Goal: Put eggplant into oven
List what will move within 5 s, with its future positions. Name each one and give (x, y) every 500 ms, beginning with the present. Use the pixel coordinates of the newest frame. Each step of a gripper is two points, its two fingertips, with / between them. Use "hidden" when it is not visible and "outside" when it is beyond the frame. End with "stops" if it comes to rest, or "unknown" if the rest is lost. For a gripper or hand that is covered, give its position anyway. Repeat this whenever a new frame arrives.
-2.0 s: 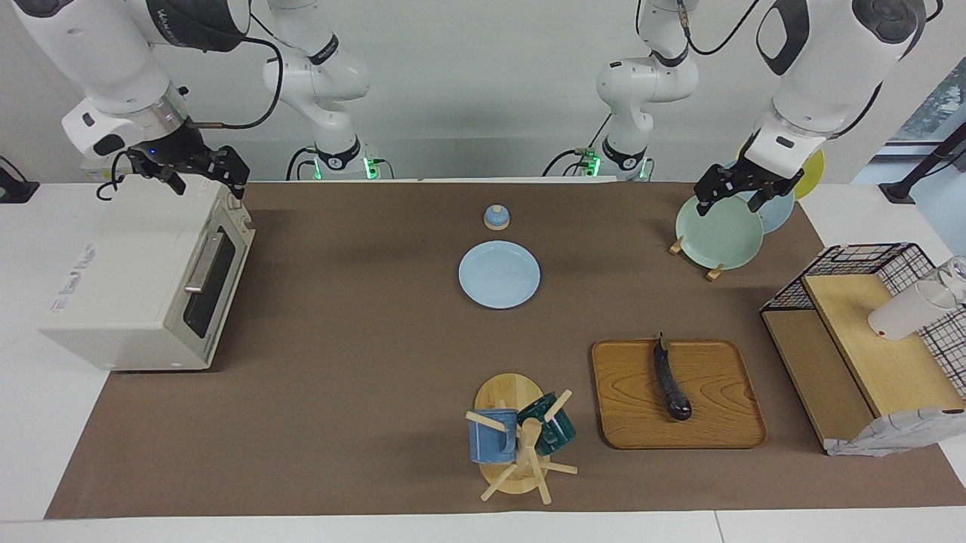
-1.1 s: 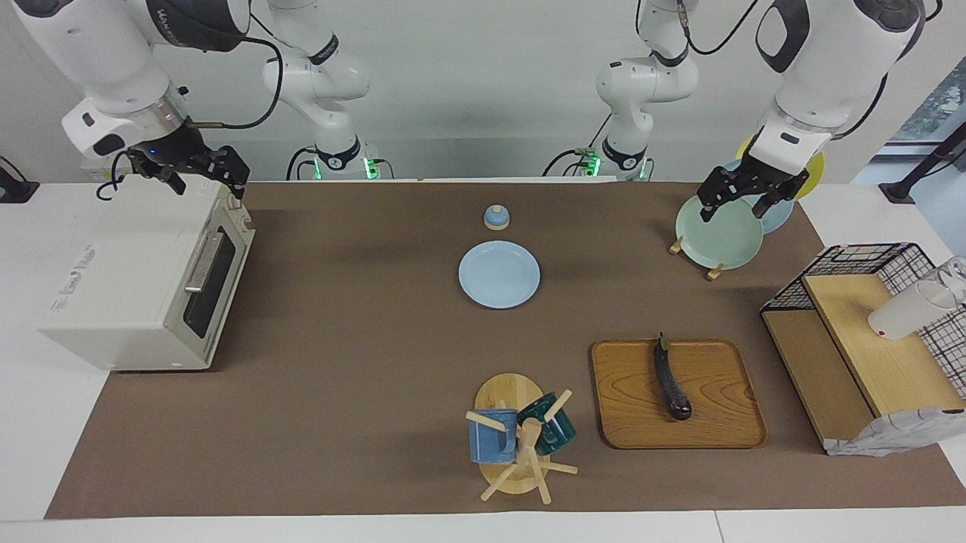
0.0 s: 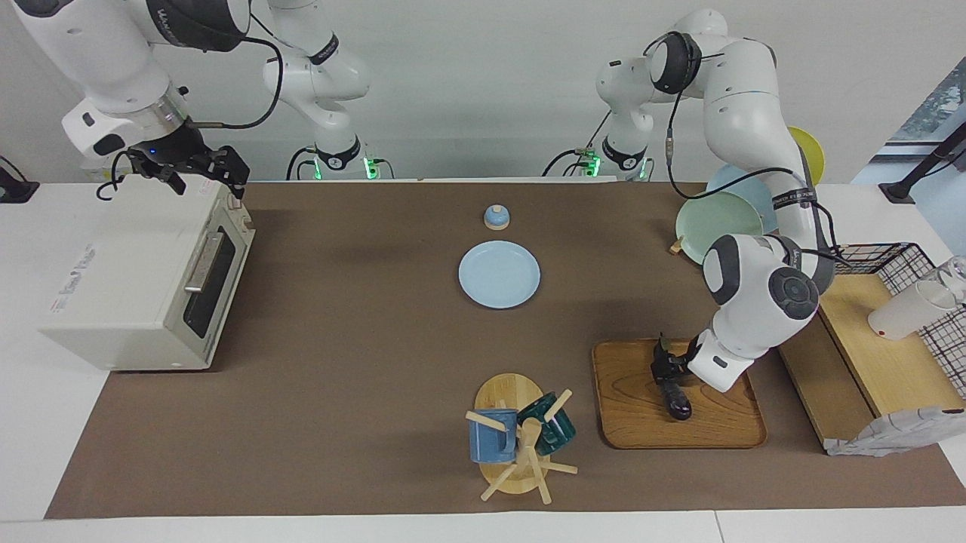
dark purple eggplant: (670, 382) (670, 382) (670, 382) (670, 382) (658, 347) (542, 273) (491, 244) (495, 251) (500, 267) stops
robot's left gripper: (663, 381)/(704, 378) (652, 383)/(690, 382) (653, 382)/(682, 381) (661, 381)/(675, 381) (648, 348)/(662, 347) (529, 272)/(542, 270) (481, 251)/(493, 251) (486, 258)/(498, 258) (489, 266)/(512, 265) (528, 274)/(569, 270) (652, 254)/(698, 250)
robot's right gripper: (183, 190)/(238, 194) (183, 190)/(238, 194) (183, 190)/(238, 194) (183, 190)/(238, 194) (183, 190)/(238, 194) (188, 191)/(242, 194) (219, 219)/(243, 219) (222, 231)/(223, 231) (213, 245)/(213, 245) (206, 252)/(206, 252) (207, 255)/(208, 255)

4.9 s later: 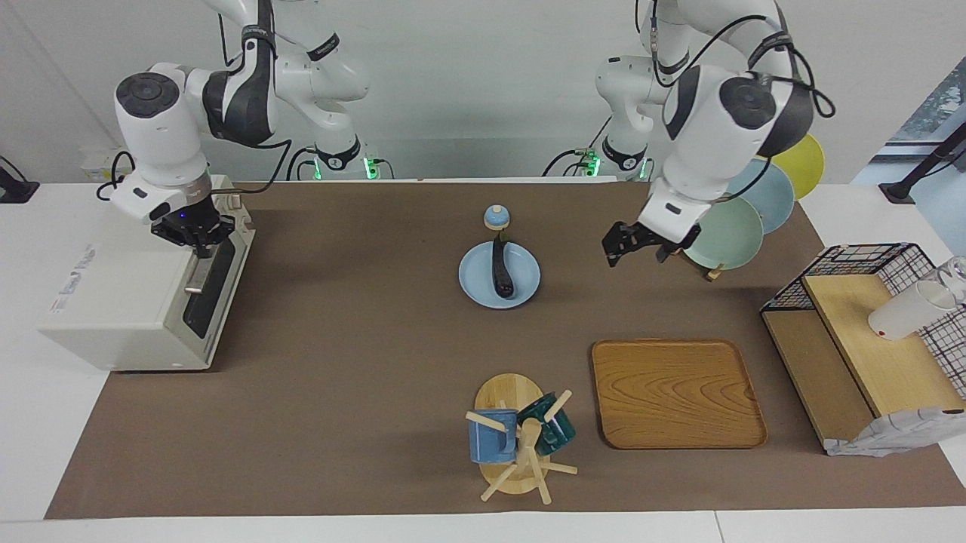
dark purple eggplant: (500, 267) (500, 267) (500, 267) (500, 267) (500, 267) (500, 267) (500, 267) (500, 267) (500, 267) (491, 267) (458, 265)
light blue plate: (500, 275) (500, 275) (500, 275) (500, 275) (500, 275) (500, 275) (500, 275) (500, 275) (500, 275) (491, 275) (458, 274)
oven door with glass window: (213, 281) (224, 286) (252, 299) (262, 304) stops
robot's left gripper: (620, 263)/(665, 258) (713, 230)/(761, 229) (715, 217)/(763, 214) (707, 201)/(756, 198) stops
robot's right gripper: (203, 254)/(204, 254) (245, 266)/(246, 266) (292, 298)/(292, 298) (306, 314)/(307, 314) (350, 310)/(352, 310) (471, 279)/(484, 278) (548, 275)/(563, 274) (539, 274)/(557, 274) (532, 275)/(549, 275) (530, 273)/(531, 273) (501, 273)/(501, 273)

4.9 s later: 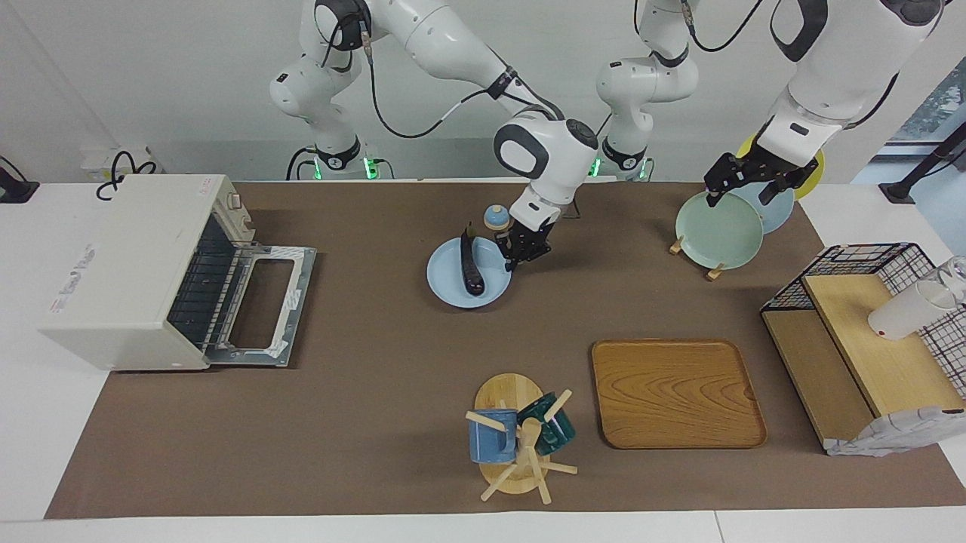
dark purple eggplant: (469, 262) (382, 279) (273, 281) (233, 282) (197, 283) (197, 282) (201, 282) (201, 282) (201, 282) (196, 282) hidden
light blue plate: (469, 271) (381, 286) (273, 279) (237, 282) (205, 285) (205, 284) (207, 284) (207, 284) (207, 284) (201, 283) (182, 281)
oven door with glass window: (263, 305) (263, 305) (263, 305) (263, 305) (263, 305) (263, 305) (263, 305) (263, 305) (263, 305) (257, 301) (233, 290)
robot's right gripper: (508, 271)/(508, 271) (423, 291)/(423, 291) (321, 283)/(322, 283) (275, 283)/(276, 283) (244, 284)/(245, 285) (236, 284)/(255, 285) (284, 285)/(286, 285) (317, 294)/(318, 294) (314, 301)/(315, 301) (306, 303)/(306, 303) (261, 290)/(261, 290)

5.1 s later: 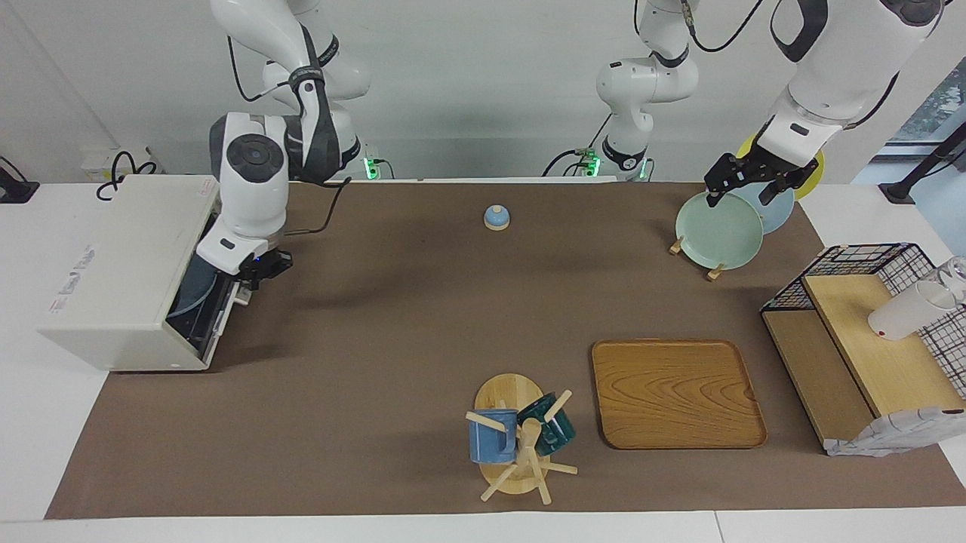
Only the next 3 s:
robot's right gripper: (252, 286)/(252, 286) (205, 271)/(206, 271) (191, 231)/(191, 231) (184, 231)/(214, 228) (194, 208)/(252, 204) (187, 207)/(245, 204) (183, 207)/(240, 204)

